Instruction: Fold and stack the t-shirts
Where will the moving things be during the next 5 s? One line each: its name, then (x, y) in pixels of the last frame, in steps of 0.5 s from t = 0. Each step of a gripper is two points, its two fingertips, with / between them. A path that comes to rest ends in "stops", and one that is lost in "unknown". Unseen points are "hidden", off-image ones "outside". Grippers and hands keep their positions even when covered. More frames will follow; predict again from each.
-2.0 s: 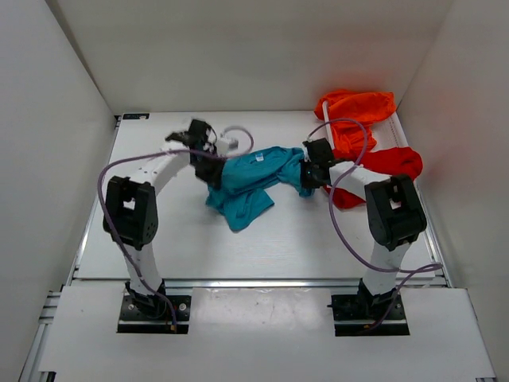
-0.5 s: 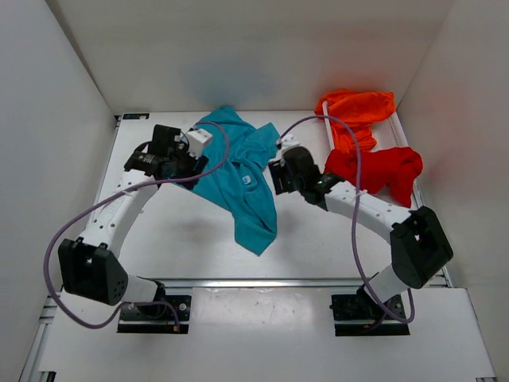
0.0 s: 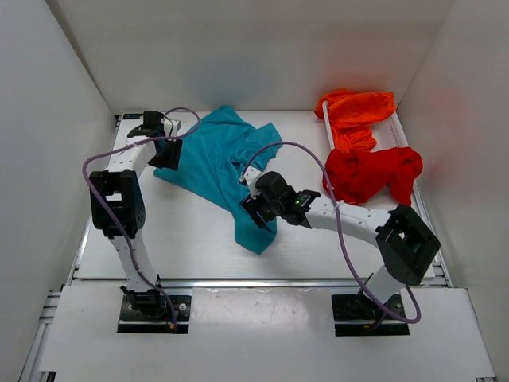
teal t-shirt: (226, 167) (226, 167) (225, 170) (225, 165) (232, 124) (241, 158) (242, 202) (242, 204) (242, 205) (241, 201) (241, 192)
robot's left gripper: (161, 167)/(177, 169) (152, 165)/(167, 166) (161, 172)/(162, 172) (162, 188)/(163, 188) (128, 73)/(128, 73) (150, 168)/(151, 168) (154, 239)/(155, 239) (153, 240)/(153, 241) (153, 242)/(153, 242) (150, 227)/(150, 227) (155, 202)/(155, 202)
robot's right gripper: (252, 216)/(266, 202) (253, 230)/(267, 216) (265, 239)/(281, 231) (271, 231)/(271, 231) (313, 78)/(313, 78) (304, 208)/(304, 208) (309, 245)/(309, 245) (302, 255)/(313, 256) (303, 267)/(303, 267) (308, 245)/(308, 245) (309, 201)/(309, 201)

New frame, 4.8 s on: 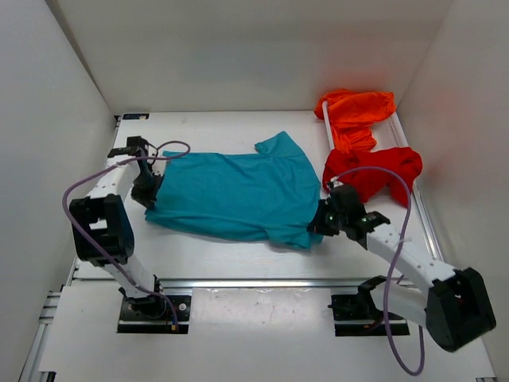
robot's left gripper: (152, 210)/(152, 210) (157, 198)/(157, 198) (158, 192)/(159, 192) (143, 174)/(156, 176) (153, 179)/(164, 183) (162, 183)/(162, 184) (162, 190)/(162, 190) stops
robot's right gripper: (308, 227)/(308, 227) (308, 196)/(308, 196) (306, 187)/(308, 188) (306, 178)/(311, 178) (302, 199)/(309, 199) (309, 212)/(320, 214) (301, 208)/(314, 209) (303, 196)/(313, 197) (298, 203)/(306, 204) (298, 206)/(303, 207) (299, 208)/(299, 208)

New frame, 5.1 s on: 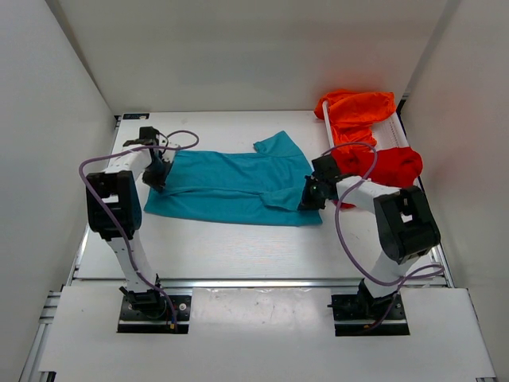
teal t-shirt: (237, 185) (231, 175) (204, 165) (231, 165) (245, 181) (247, 191) (246, 196) stops
robot's left gripper: (160, 191)/(160, 191) (131, 127)/(132, 128) (47, 88)/(47, 88) (120, 105)/(121, 105) (157, 132)/(158, 132) (159, 134)/(159, 134) (157, 176)/(158, 176) (156, 181)/(156, 181) (138, 189)/(156, 196) (149, 241)/(164, 249) (157, 239)/(159, 240)
robot's right gripper: (299, 207)/(299, 207) (317, 143)/(317, 143) (330, 99)/(330, 99) (368, 46)/(368, 46) (325, 111)/(325, 111) (315, 114)/(315, 114) (309, 163)/(309, 163) (304, 188)/(306, 188) (306, 200)/(317, 199) (305, 247)/(318, 247) (305, 247)/(305, 247)

